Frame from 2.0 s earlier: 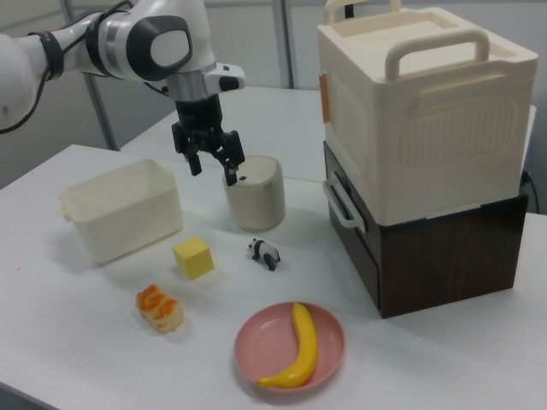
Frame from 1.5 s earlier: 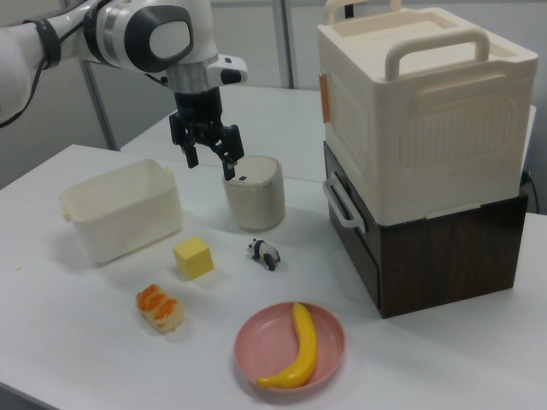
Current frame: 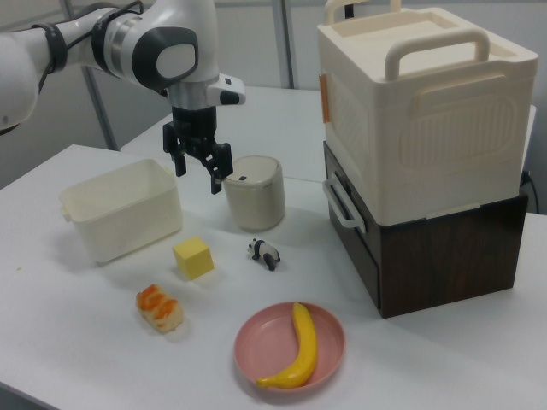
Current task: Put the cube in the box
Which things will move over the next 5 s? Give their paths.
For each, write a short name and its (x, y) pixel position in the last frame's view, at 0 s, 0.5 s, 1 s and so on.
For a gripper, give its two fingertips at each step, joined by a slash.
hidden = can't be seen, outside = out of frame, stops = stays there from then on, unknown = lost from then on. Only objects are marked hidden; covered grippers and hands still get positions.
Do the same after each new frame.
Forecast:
yellow cube: (193, 258) (193, 258) (193, 258) (193, 258) (193, 258) (192, 257) (183, 241) (161, 204) (139, 168) (130, 180) hidden
gripper: (216, 192)/(184, 176) (214, 206)/(184, 188) (206, 233)/(179, 215) (205, 256)/(178, 239) (204, 261)/(178, 244) (198, 259)/(181, 249) (200, 241)/(183, 231) (181, 187)/(165, 176) (144, 166)/(129, 156) (136, 182)/(120, 171) (145, 174)/(119, 157)

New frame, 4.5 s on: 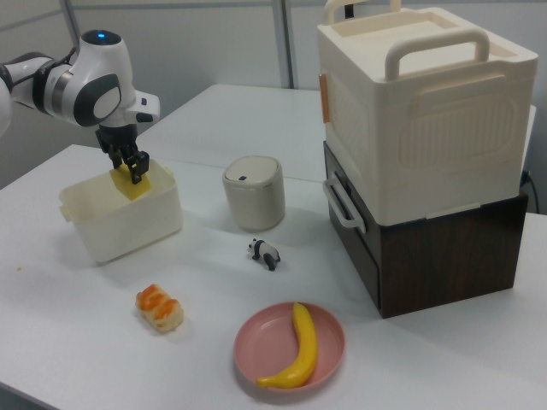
gripper: (136, 181)/(120, 170) (146, 174)/(120, 156) (182, 174)/(156, 158) (215, 174)/(184, 162) (223, 176)/(192, 164) (220, 179)/(188, 168) stops

